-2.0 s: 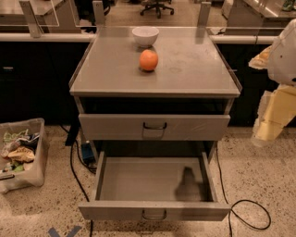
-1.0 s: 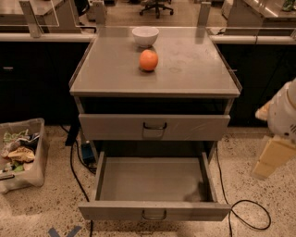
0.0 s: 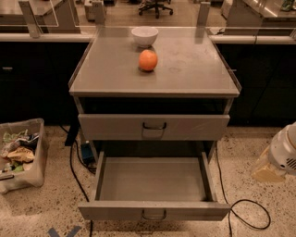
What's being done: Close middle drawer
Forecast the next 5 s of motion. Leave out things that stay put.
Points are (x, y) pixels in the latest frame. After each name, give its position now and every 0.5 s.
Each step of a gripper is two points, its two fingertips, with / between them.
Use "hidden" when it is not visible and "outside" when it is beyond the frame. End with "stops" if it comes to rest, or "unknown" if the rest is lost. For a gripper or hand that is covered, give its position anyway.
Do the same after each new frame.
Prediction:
robot gripper: (257, 178)/(253, 170) (252, 189)/(249, 181) (247, 200)/(245, 193) (239, 217)/(237, 210) (230, 231)/(227, 223) (218, 235)/(214, 229) (198, 235)/(195, 235) (194, 235)/(192, 232) (189, 230)/(187, 224) (185, 223)/(183, 218) (184, 226)/(182, 221)

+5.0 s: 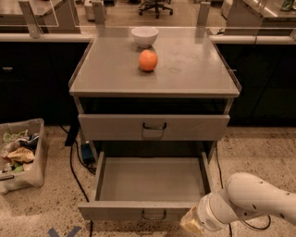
gray drawer with black handle: (154, 185) (154, 185) (154, 185) (154, 185) (154, 182) (154, 175) (154, 163) (154, 162) (154, 155) (154, 148) (154, 148)
robot gripper: (184, 226)/(182, 221) (182, 233)/(179, 227) (177, 233)/(175, 228) (172, 227)/(169, 222) (171, 222)/(168, 217) (171, 214)/(169, 210) (171, 199)/(168, 194) (171, 191)/(169, 187) (172, 185)/(169, 181) (173, 178)/(170, 174) (174, 175)/(171, 171)

